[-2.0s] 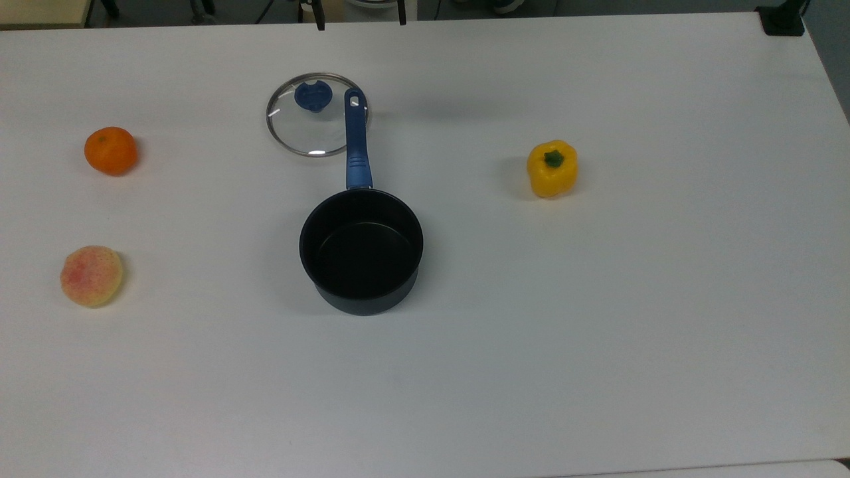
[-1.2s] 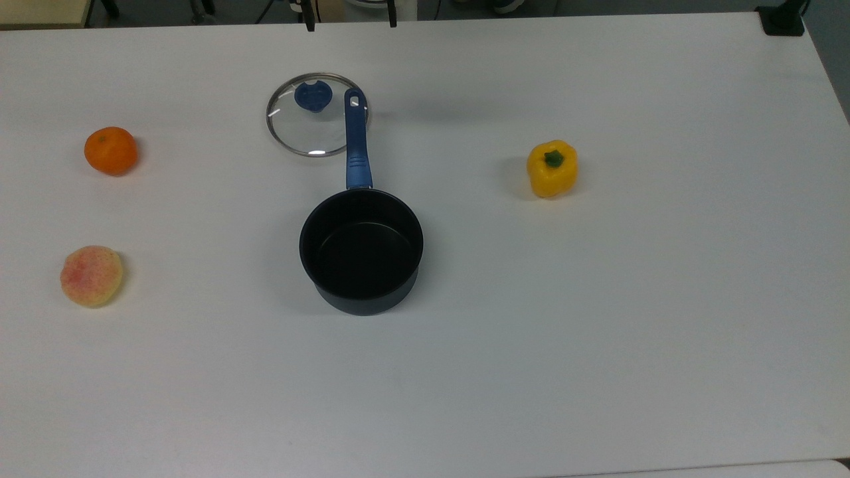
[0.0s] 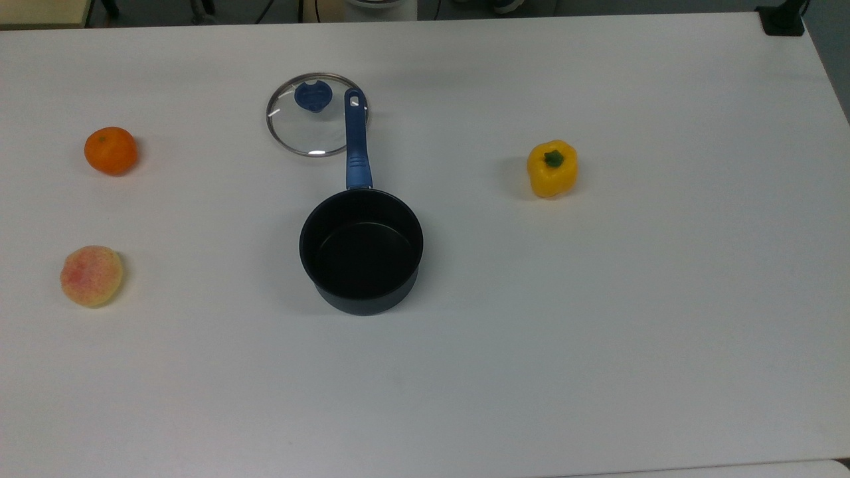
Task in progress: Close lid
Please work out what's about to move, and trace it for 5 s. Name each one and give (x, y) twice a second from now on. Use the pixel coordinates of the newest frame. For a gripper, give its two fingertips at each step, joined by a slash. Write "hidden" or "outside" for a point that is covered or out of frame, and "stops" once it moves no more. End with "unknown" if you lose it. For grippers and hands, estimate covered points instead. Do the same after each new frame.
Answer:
glass lid with blue knob: (317, 114) (317, 114) (317, 114) (317, 114) (317, 114) (317, 114) (317, 114) (317, 114) (280, 108) (230, 78) (237, 77)
gripper: outside outside (287, 25)/(346, 12) (278, 68)/(334, 58) (285, 89)/(339, 81) (289, 100)/(341, 92) (296, 103)/(334, 97) (296, 103)/(333, 98) (260, 95)/(297, 92) (201, 62)/(243, 59) (203, 58)/(250, 54)

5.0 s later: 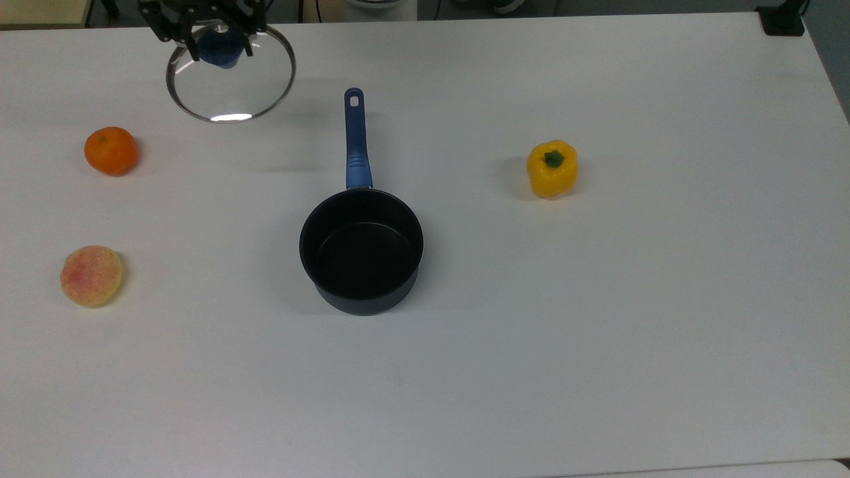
glass lid with blue knob: (231, 72) (293, 131) (354, 200) (372, 232) (373, 243) (373, 245) (371, 246) (364, 244) stops
gripper: (199, 56)/(246, 52) (259, 111)/(308, 107) (325, 185)/(371, 177) (347, 218)/(392, 210) (350, 230)/(394, 222) (350, 234)/(394, 226) (348, 234)/(393, 226) (342, 234)/(387, 227) (334, 234)/(379, 227) (322, 229)/(388, 221) (305, 157)/(378, 155)

